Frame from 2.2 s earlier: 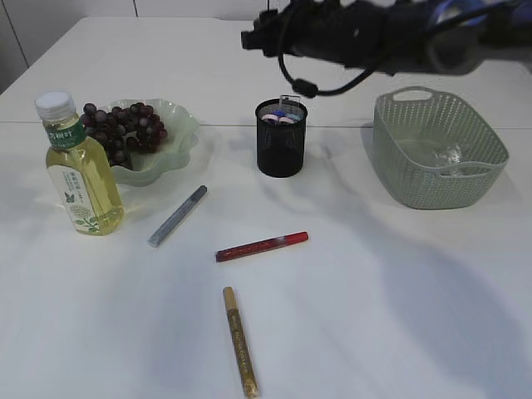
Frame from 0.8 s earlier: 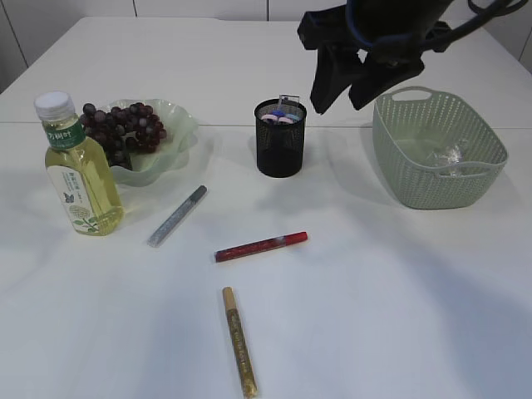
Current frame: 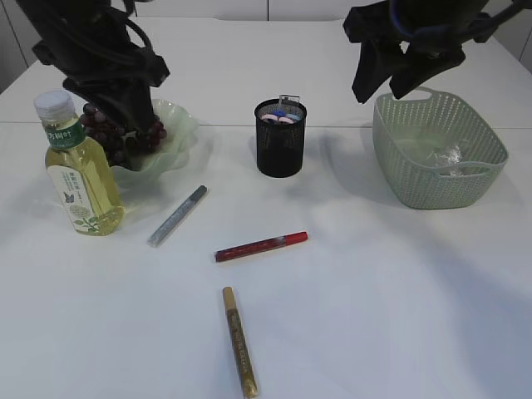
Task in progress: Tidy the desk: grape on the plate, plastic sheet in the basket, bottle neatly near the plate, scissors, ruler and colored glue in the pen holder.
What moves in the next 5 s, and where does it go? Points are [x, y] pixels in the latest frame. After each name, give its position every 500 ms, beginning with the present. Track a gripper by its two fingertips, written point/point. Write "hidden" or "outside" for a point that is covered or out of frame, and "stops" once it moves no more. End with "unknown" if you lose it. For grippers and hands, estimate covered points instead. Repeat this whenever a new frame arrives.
robot's left gripper: [132, 121]/[150, 126] [154, 185]/[169, 190] [172, 188]/[187, 193] [175, 200]/[189, 205] [175, 207]/[189, 212] [171, 208]/[184, 213] [174, 209]/[188, 214] [175, 210]/[188, 215] [177, 215]/[190, 220] [177, 217]/[190, 222] [180, 218]/[186, 221]

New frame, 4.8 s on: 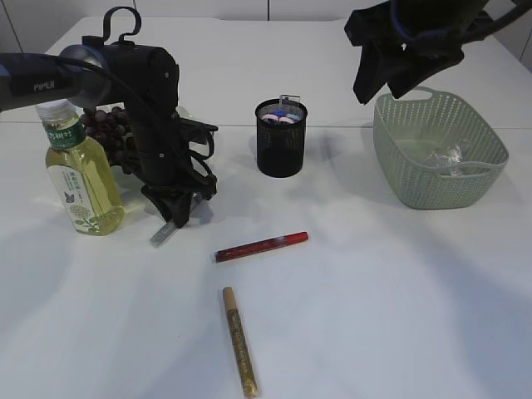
silver glitter glue pen: [179, 217] [183, 218] [191, 205] [202, 180] [221, 154] [236, 105] [252, 47] [285, 36] [294, 37] [293, 80] [292, 109]
robot's left gripper: [179, 218]/[186, 221] [182, 219]/[188, 221] [193, 206]/[199, 207] [205, 184]/[212, 185] [225, 155]/[232, 156] [236, 120]/[243, 121] [254, 57]/[261, 57] [296, 30]/[302, 31] [297, 42]/[304, 43] stops
robot's right gripper: [361, 96]/[392, 92] [360, 96]/[391, 92] [360, 96]/[390, 92] [360, 96]/[390, 92] [361, 96]/[391, 92] [373, 96]/[404, 90] [380, 96]/[411, 88] stops

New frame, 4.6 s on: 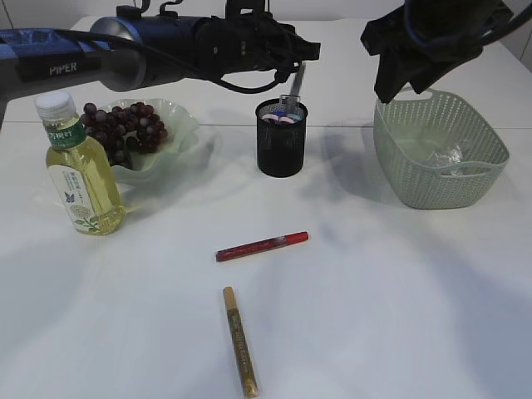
silver glitter glue pen: [293, 98] [292, 113] [291, 128] [290, 134] stops
robot's left gripper: [295, 42]/[306, 43] [293, 51]/[305, 53] [258, 53]/[272, 56] [215, 121]/[227, 127] [217, 122]/[228, 129] [213, 171]/[221, 181] [223, 193]/[231, 204] [248, 225]/[257, 239] [260, 227]/[269, 241] [261, 236]/[270, 251] [262, 241]/[270, 255]
robot's right gripper: [383, 96]/[413, 88] [383, 96]/[413, 88] [380, 96]/[410, 88] [364, 94]/[396, 93] [409, 74]/[443, 77] [501, 99]/outside stops

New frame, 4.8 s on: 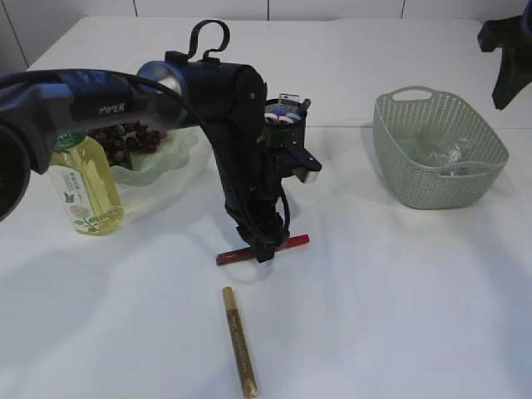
red glitter glue pen: [263, 250] [262, 248] [261, 245] [261, 244] [261, 244] [258, 235] [249, 209] [240, 183] [224, 161] [206, 132] [207, 60]
robot's left gripper: [261, 241]/[269, 256] [262, 239]/[270, 254] [262, 234]/[270, 249] [261, 239]/[268, 254] [261, 240]/[267, 252] [262, 244]/[264, 248] [248, 218]/[252, 220] [242, 189]/[247, 190] [214, 187]/[219, 188] [210, 145]/[215, 146] [215, 66]/[221, 67]

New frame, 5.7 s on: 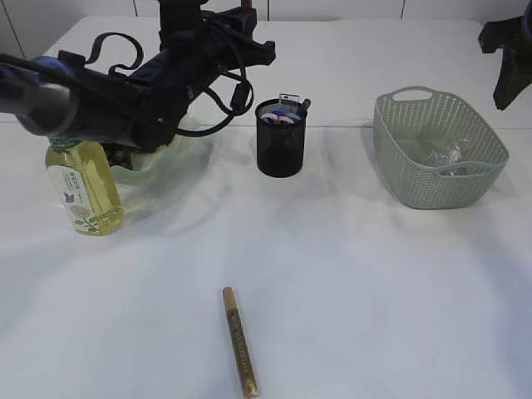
red glitter glue pen: [247, 22] [267, 34] [273, 49] [277, 50] [278, 60] [277, 98] [276, 135] stops
robot's left gripper: [255, 16]/[260, 17] [276, 30]/[282, 31] [279, 53]/[284, 54] [285, 51]/[290, 53] [285, 51]/[291, 53] [275, 46]/[296, 50] [272, 57]/[293, 61] [231, 86]/[254, 92] [156, 139]/[183, 144] [148, 119]/[174, 122] [60, 17]/[90, 20]
robot's right gripper: [502, 101]/outside [505, 101]/outside [506, 101]/outside [506, 101]/outside [505, 100]/outside [504, 99]/outside [504, 97]/outside [504, 99]/outside [505, 100]/outside [468, 108]/[504, 112] [331, 163]/[367, 163]

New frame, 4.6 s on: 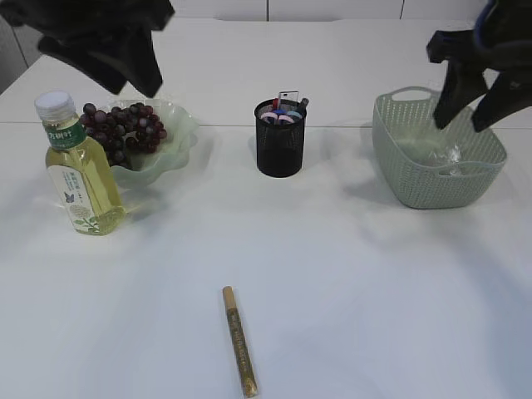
robot's left gripper: [127, 87]/[155, 90] [48, 6]/[79, 8] outside outside outside outside stops
robot's right gripper: [439, 121]/[474, 124] [302, 189]/[339, 188] [233, 287]/[272, 282] [216, 281]/[255, 278] [213, 303]/[249, 299] [214, 322]/[249, 312] [221, 339]/[255, 329] [220, 344]/[254, 334] [221, 351]/[255, 341] [227, 344]/[248, 338] [235, 342]/[250, 337]

